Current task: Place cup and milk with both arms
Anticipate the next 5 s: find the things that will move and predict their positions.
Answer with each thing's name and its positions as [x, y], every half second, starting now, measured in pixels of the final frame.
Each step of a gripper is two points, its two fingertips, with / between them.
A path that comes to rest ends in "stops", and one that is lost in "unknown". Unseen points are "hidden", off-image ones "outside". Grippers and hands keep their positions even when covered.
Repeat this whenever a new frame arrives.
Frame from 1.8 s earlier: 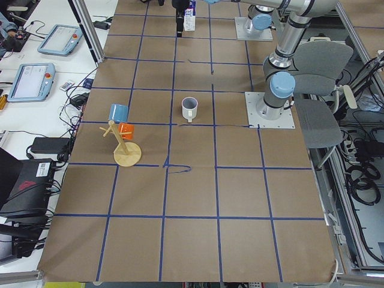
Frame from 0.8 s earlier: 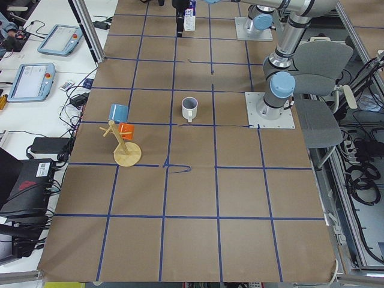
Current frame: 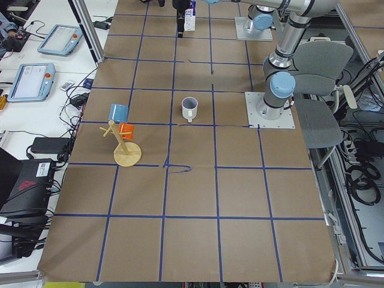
white mug: [190, 109] [190, 109] [190, 109] [190, 109] [190, 109] [190, 109] [190, 109] [189, 109] [189, 109] [186, 104] [175, 81]
robot's left gripper: [180, 39]/[180, 27] [180, 39]/[180, 27] [180, 39]/[180, 27] [180, 39]/[180, 27] [179, 42]/[179, 29] [183, 64]/[182, 51] [188, 96]/[188, 83] [189, 105]/[189, 94] [189, 102]/[189, 101] [183, 91]/[183, 90] [172, 68]/[171, 67]
robot's right gripper: outside outside outside outside outside outside outside outside [189, 5]/outside [191, 7]/outside [191, 8]/[190, 0]

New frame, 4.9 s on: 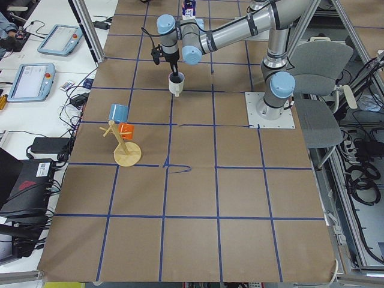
white mug: [176, 83] [165, 66] [158, 54] [160, 54] stops
blue and white milk carton: [189, 16] [189, 16] [188, 15] [185, 12] [179, 15] [172, 22] [165, 28] [162, 31] [160, 32] [158, 34] [158, 35]
robot's left gripper: [173, 70]/[173, 70] [162, 52]/[162, 52] [157, 47]/[157, 47] [161, 48]/[160, 47] [160, 48]/[158, 41] [160, 41]/[160, 29] [177, 37]/[178, 25] [185, 43]/[185, 30] [182, 44]/[183, 32] stops
robot's right gripper: [191, 8]/[190, 0] [190, 8]/[190, 0] [190, 7]/[190, 3] [189, 5]/[189, 2] [183, 2]/outside [174, 11]/[174, 8] [167, 18]/[168, 15] [162, 24]/[163, 21] [161, 26]/[162, 23] stops

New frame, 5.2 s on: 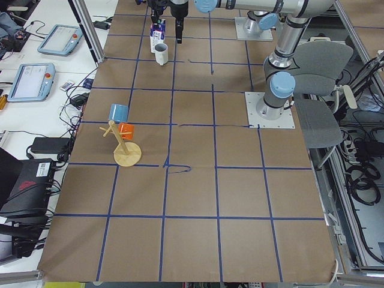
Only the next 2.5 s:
robot's right gripper: [159, 29]/[160, 26] [159, 29]/[161, 23] [165, 16]/[167, 9] outside outside outside

